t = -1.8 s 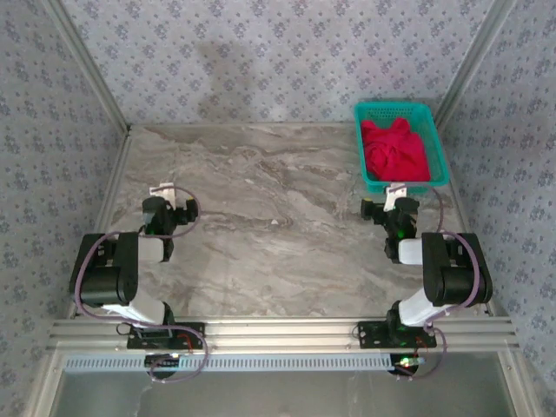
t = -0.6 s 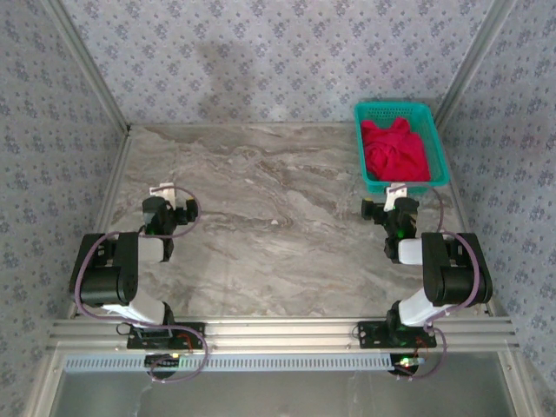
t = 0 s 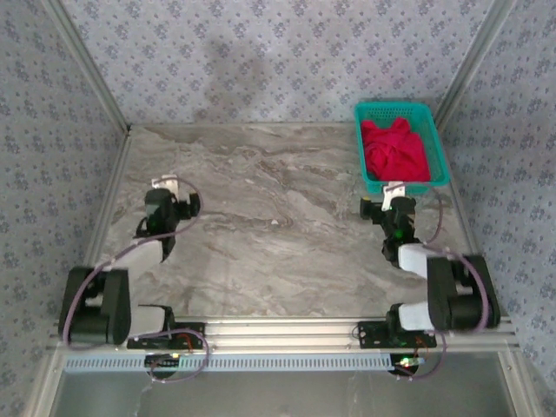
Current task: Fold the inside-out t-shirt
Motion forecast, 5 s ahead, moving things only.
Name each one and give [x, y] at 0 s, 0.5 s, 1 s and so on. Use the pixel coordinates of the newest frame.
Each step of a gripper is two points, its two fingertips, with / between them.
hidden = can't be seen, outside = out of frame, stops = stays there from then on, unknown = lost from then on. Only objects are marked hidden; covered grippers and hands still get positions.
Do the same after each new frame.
red t-shirt: [394, 153] [394, 153] [394, 153] [394, 153] [394, 143] [377, 109] [295, 137] [278, 166] [276, 165] [275, 165] [276, 169]
robot's left gripper: [161, 195]/[191, 193] [139, 217]/[167, 200] [143, 219]/[169, 202] [144, 219]/[171, 202] [149, 221]/[175, 204] [154, 220]/[179, 203] [155, 219]/[181, 202] [173, 213]/[197, 199] [238, 190]/[251, 184] [248, 179]/[255, 174] [232, 164]/[233, 164]
robot's right gripper: [368, 198]/[399, 198] [395, 147]/[417, 169] [383, 147]/[394, 167] [379, 156]/[381, 160] [403, 115]/[404, 116] [381, 44]/[382, 45] [294, 74]/[295, 74] [276, 135]/[300, 142] [305, 191]/[325, 198] [298, 189]/[307, 194] [309, 174]/[310, 174]

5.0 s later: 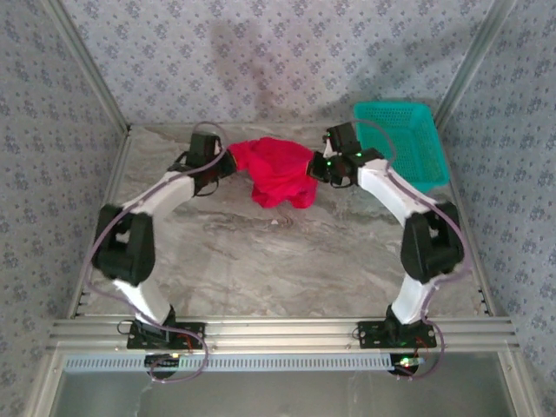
red t-shirt: [276, 169] [276, 176] [275, 192] [275, 188] [276, 185] [272, 181] [256, 186] [256, 208] [256, 206] [252, 195] [248, 183]
robot's left gripper: [232, 164]/[232, 164] [194, 154]/[194, 154] [187, 189]/[200, 183] [194, 208]/[214, 198] [206, 200]/[206, 200] [170, 158]/[170, 158] [170, 149]/[170, 149] [167, 200]/[186, 184] [179, 231]/[197, 216] [180, 229]/[196, 215] [172, 228]/[189, 213]
robot's right gripper: [309, 173]/[310, 173] [333, 152]/[334, 153] [322, 162]/[339, 169] [271, 203]/[287, 204] [286, 192]/[287, 192] [306, 145]/[307, 145] [307, 115]/[308, 116] [290, 162]/[309, 165] [292, 253]/[312, 250] [312, 208]/[324, 209] [308, 204]/[326, 205]

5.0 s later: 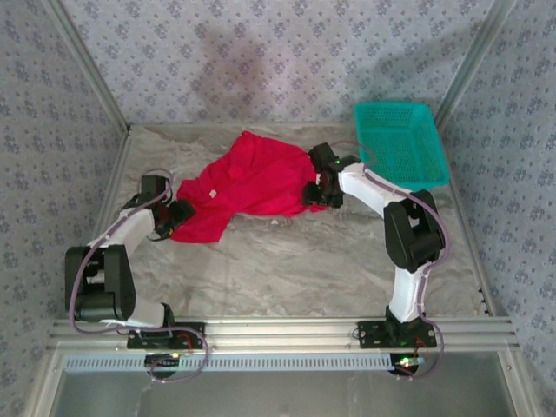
red t-shirt: [248, 183] [248, 183] [247, 185] [248, 174] [244, 172] [240, 178] [238, 187] [247, 199] [256, 212] [258, 215] [258, 210]
robot's left gripper: [172, 228]/[189, 213] [165, 234]/[183, 220] [170, 232]/[171, 232] [157, 186]/[157, 186] [106, 128]/[106, 128] [59, 101]/[59, 101] [136, 90]/[138, 88] [170, 139]/[186, 130] [184, 189]/[200, 180] [178, 222]/[189, 210] [161, 223]/[170, 211]
robot's right gripper: [309, 203]/[326, 204] [304, 205]/[320, 209] [306, 194]/[312, 196] [314, 171]/[314, 171] [327, 124]/[328, 124] [335, 106]/[336, 106] [318, 106]/[327, 111] [309, 145]/[325, 152] [326, 184]/[341, 189] [331, 182]/[338, 184] [336, 142]/[337, 142]

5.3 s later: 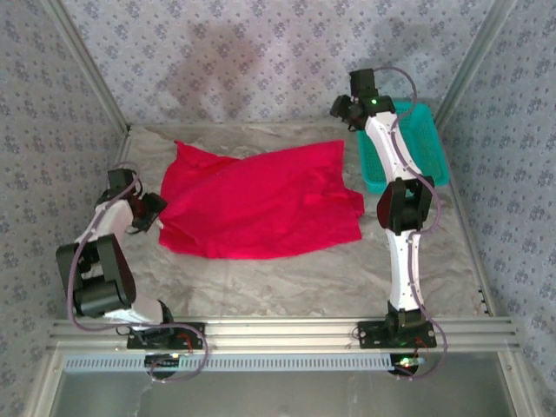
red t-shirt: [259, 202] [258, 204] [260, 198] [262, 192] [263, 188] [261, 189] [256, 191] [251, 196] [259, 204] stops
robot's left gripper: [153, 220]/[162, 207] [158, 245]/[167, 233] [167, 226]/[167, 226] [152, 201]/[152, 200] [156, 205]/[157, 205] [156, 214]/[156, 213] [153, 214]/[154, 213] [138, 195]/[141, 193] [159, 207]/[166, 203] [196, 237]/[210, 233] [202, 228]/[202, 228]
robot's right gripper: [337, 110]/[353, 118] [282, 192]/[300, 193] [299, 197]/[315, 201] [315, 185]/[332, 189] [296, 202]/[317, 201] [337, 235]/[359, 237] [351, 230]/[352, 230] [369, 195]/[370, 196] [365, 202]/[366, 203] [360, 200]/[361, 200] [360, 199]/[361, 199]

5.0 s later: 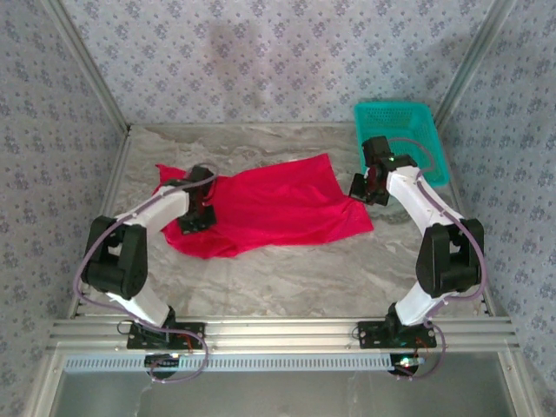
red t-shirt: [261, 208] [267, 203] [267, 204] [267, 204] [267, 204] [261, 213] [261, 218] [263, 216] [273, 217] stops
robot's left gripper: [202, 229]/[202, 229] [198, 187]/[198, 187] [197, 204]/[197, 204] [194, 207]/[194, 207] [190, 207]/[190, 207] [176, 258]/[185, 253] [183, 227]/[194, 220] [191, 212]/[200, 205] [249, 157]/[260, 153] [215, 186]/[227, 181] [208, 177]/[219, 172]
robot's right gripper: [360, 199]/[361, 199] [363, 197]/[364, 197] [355, 196]/[356, 196] [356, 194]/[357, 195] [360, 204]/[361, 204] [359, 250]/[368, 252] [310, 182]/[323, 184] [313, 195]/[323, 197] [291, 244]/[302, 243] [303, 209]/[313, 210] [327, 232]/[339, 232]

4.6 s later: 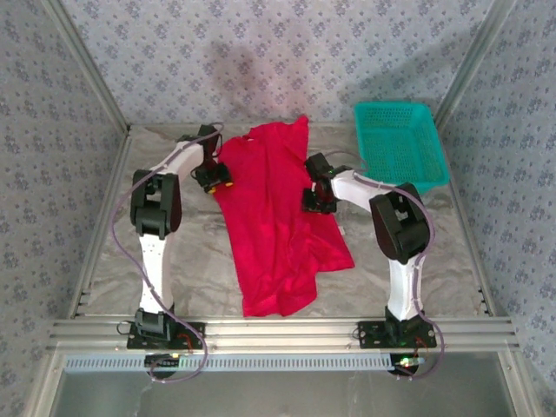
red t-shirt: [275, 215] [276, 217] [277, 219] [276, 219] [275, 217] [273, 211] [273, 209] [277, 202] [273, 192] [269, 182] [266, 174]
robot's left gripper: [216, 190]/[227, 185] [207, 183]/[219, 178] [208, 224]/[220, 220] [214, 227]/[226, 224] [229, 231]/[250, 232] [264, 253]/[285, 264] [266, 261]/[273, 265] [285, 222]/[285, 223] [297, 197]/[297, 197] [292, 194]/[292, 194] [271, 168]/[271, 168]
robot's right gripper: [308, 210]/[317, 211] [317, 241]/[330, 239] [311, 283]/[325, 280] [321, 283]/[321, 283] [318, 265]/[319, 264] [315, 243]/[316, 243] [319, 240]/[319, 240] [341, 231]/[342, 231] [318, 239]/[319, 239] [276, 203]/[276, 203] [251, 154]/[263, 168]

